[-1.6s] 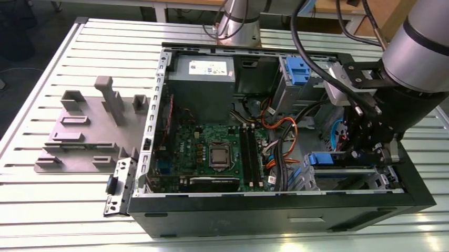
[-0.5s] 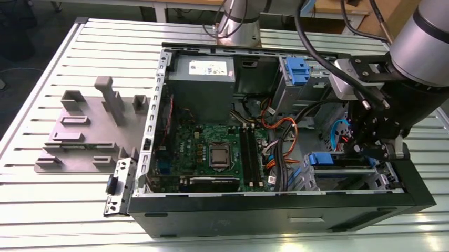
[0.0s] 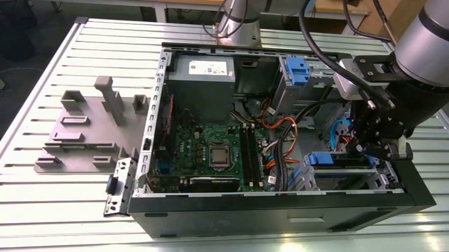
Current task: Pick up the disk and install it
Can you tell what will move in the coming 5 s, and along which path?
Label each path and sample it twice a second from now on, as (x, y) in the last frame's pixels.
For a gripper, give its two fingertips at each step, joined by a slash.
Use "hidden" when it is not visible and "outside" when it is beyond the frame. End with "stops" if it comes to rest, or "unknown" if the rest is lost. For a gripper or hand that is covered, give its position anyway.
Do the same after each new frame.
gripper: (353, 150)/(353, 151) (357, 150)/(357, 151) (359, 150)/(359, 151) (360, 151)/(360, 151) (360, 151)/(360, 151) (360, 151)/(361, 152) (360, 152)/(361, 152) (360, 151)/(360, 152) stops

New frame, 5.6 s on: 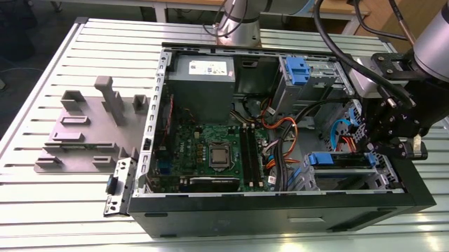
gripper: (363, 149)/(363, 149) (361, 149)/(361, 149) (358, 149)/(358, 149) (356, 149)/(356, 149) (355, 149)/(355, 149) (354, 149)/(354, 149) (356, 147)/(356, 147) (357, 145)/(357, 145) (355, 145)/(355, 145) (354, 144)/(354, 144) (355, 140)/(355, 141)

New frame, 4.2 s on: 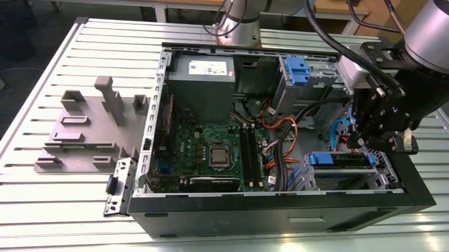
gripper: (354, 145)/(354, 145) (354, 143)/(355, 143) (356, 139)/(356, 139) (357, 133)/(357, 134) (356, 128)/(357, 128) (355, 125)/(355, 125) (354, 124)/(354, 125) (354, 124)/(354, 125) (353, 123)/(355, 127) stops

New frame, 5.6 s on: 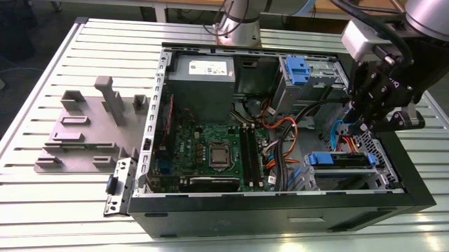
gripper: (350, 122)/(355, 133) (348, 124)/(353, 135) (347, 127)/(352, 135) (348, 130)/(350, 133) (348, 131)/(350, 134) (347, 132)/(348, 135) (345, 133)/(347, 136) (345, 133)/(346, 136) (345, 134)/(346, 137) stops

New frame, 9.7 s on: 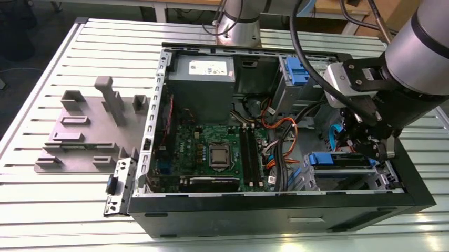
gripper: (343, 140)/(344, 143) (344, 142)/(345, 145) (344, 144)/(346, 148) (345, 147)/(346, 151) (346, 149)/(347, 153) (345, 150)/(347, 153) stops

